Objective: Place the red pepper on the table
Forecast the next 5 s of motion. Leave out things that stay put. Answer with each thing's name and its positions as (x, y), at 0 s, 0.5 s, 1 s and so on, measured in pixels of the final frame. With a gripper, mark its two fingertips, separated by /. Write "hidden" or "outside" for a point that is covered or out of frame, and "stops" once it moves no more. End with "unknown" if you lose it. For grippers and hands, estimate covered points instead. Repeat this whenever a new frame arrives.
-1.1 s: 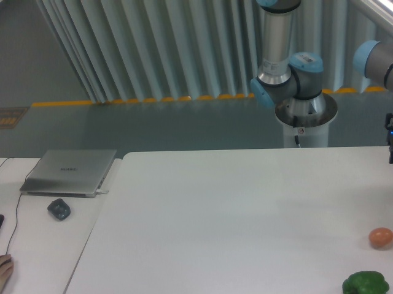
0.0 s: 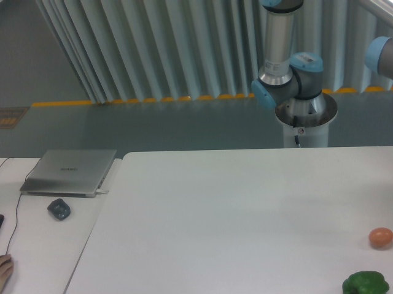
red bell pepper: hidden hidden hidden hidden hidden hidden hidden hidden hidden (369, 208) (315, 227)
gripper: outside outside outside outside outside outside outside outside outside (382, 209)/(379, 208) (318, 233)/(315, 231)

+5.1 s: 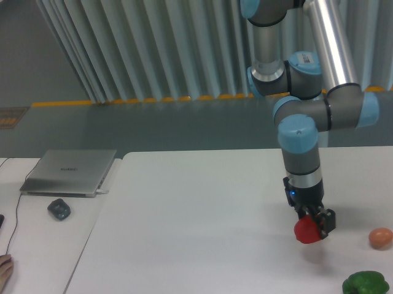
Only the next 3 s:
red bell pepper: (309, 229) (304, 233) (301, 237) stops
gripper: (316, 233)/(313, 231) (309, 238)/(303, 232) (315, 242)/(297, 227) (317, 240)/(294, 220) (327, 221)/(308, 198) (371, 209)/(357, 183) (383, 213)/(370, 185)

